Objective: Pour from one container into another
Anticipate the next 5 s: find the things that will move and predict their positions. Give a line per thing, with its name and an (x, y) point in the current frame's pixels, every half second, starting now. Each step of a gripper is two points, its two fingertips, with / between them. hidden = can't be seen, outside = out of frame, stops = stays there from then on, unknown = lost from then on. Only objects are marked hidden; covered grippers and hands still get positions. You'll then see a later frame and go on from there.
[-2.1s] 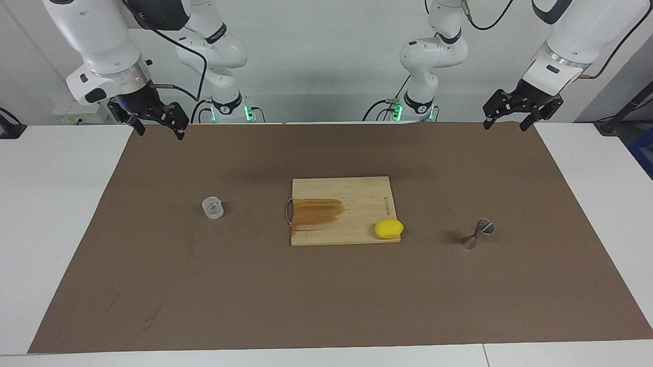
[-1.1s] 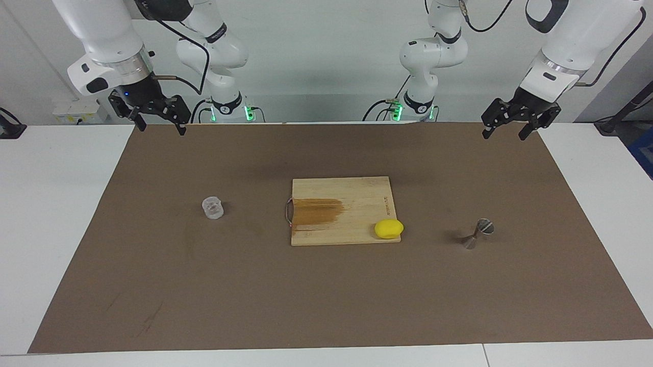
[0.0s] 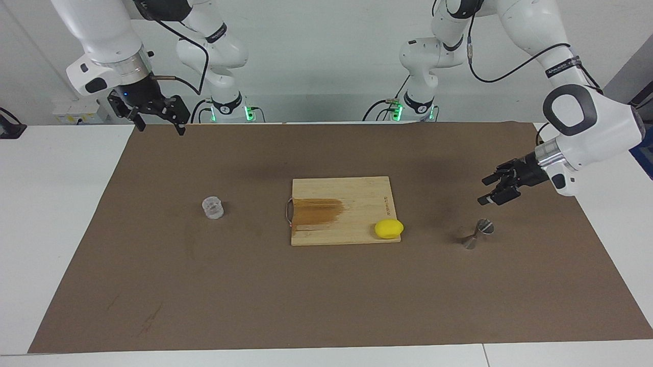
metal jigger: (477, 233) (477, 233) (477, 233) (477, 233) (477, 233) (477, 233) (477, 233) (477, 233) (474, 233) (443, 223) (376, 208)
robot's left gripper: (480, 201)/(484, 183) (501, 224)/(482, 199) (502, 234)/(478, 210) (497, 235)/(474, 212) (495, 235)/(473, 214) (496, 236)/(475, 217) (496, 237)/(475, 219) (489, 236)/(476, 224) (488, 236)/(475, 224) (456, 223)/(444, 208) (382, 211)/(373, 196)

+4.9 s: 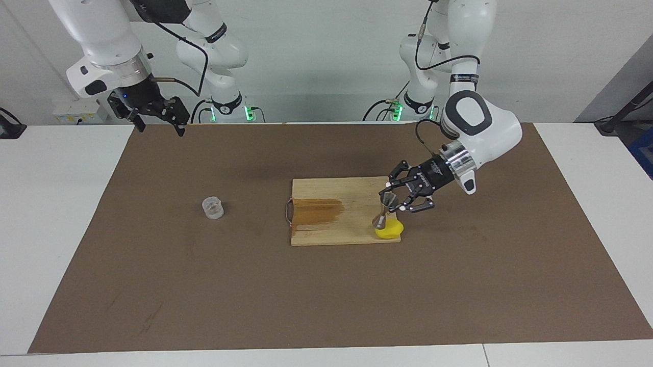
metal jigger: (385, 210) (333, 201) (322, 200) stops
small clear cup: (212, 208) (212, 208) (212, 208) (212, 208) (212, 208) (212, 208) (212, 208) (212, 208) (214, 208) (222, 206) (244, 200)
robot's left gripper: (392, 212)/(383, 197) (334, 201)/(325, 188) (324, 202)/(315, 189) (327, 204)/(311, 180) (346, 197)/(329, 173) (436, 217)/(414, 197) (492, 228)/(478, 210) (501, 202)/(516, 186) (496, 150)/(528, 147) (499, 128)/(533, 126) (499, 125)/(533, 123)
robot's right gripper: (144, 129)/(181, 133) (150, 134)/(182, 144) (164, 153)/(181, 171) (187, 190)/(191, 213) (192, 199)/(190, 223) (199, 201)/(197, 225) (209, 199)/(206, 222) (212, 198)/(210, 221) (218, 204)/(217, 216) (228, 201)/(227, 214) (256, 195)/(255, 209)

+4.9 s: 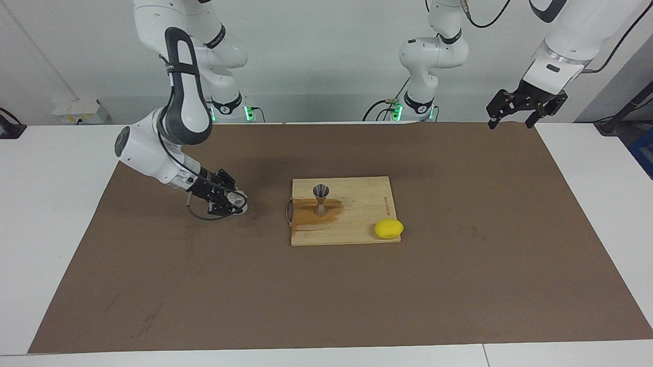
small clear cup: (237, 202) (273, 194) (290, 195) (298, 194) (300, 192) (302, 190) (305, 188) (307, 185) (306, 186) (305, 189) (291, 198)
robot's right gripper: (252, 196)/(250, 210) (276, 193)/(273, 207) (294, 194)/(292, 209) (305, 189)/(306, 202) (304, 188)/(307, 200) (305, 186)/(310, 196) (304, 185)/(310, 196) (308, 182)/(314, 193) (308, 183)/(313, 194) (307, 184)/(310, 196) (295, 191)/(296, 204)

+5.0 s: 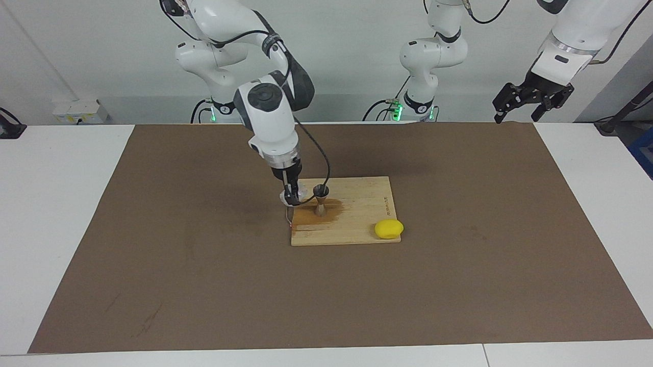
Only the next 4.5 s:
small clear cup: (292, 198) (259, 203) (230, 206) (213, 208) stops
robot's right gripper: (297, 190)/(297, 204) (259, 201)/(257, 215) (222, 203)/(218, 217) (220, 204)/(216, 217) (217, 203)/(213, 219) (208, 198)/(200, 222) (182, 194)/(176, 217) (186, 196)/(199, 212) (194, 182)/(221, 192) (163, 156)/(196, 163)

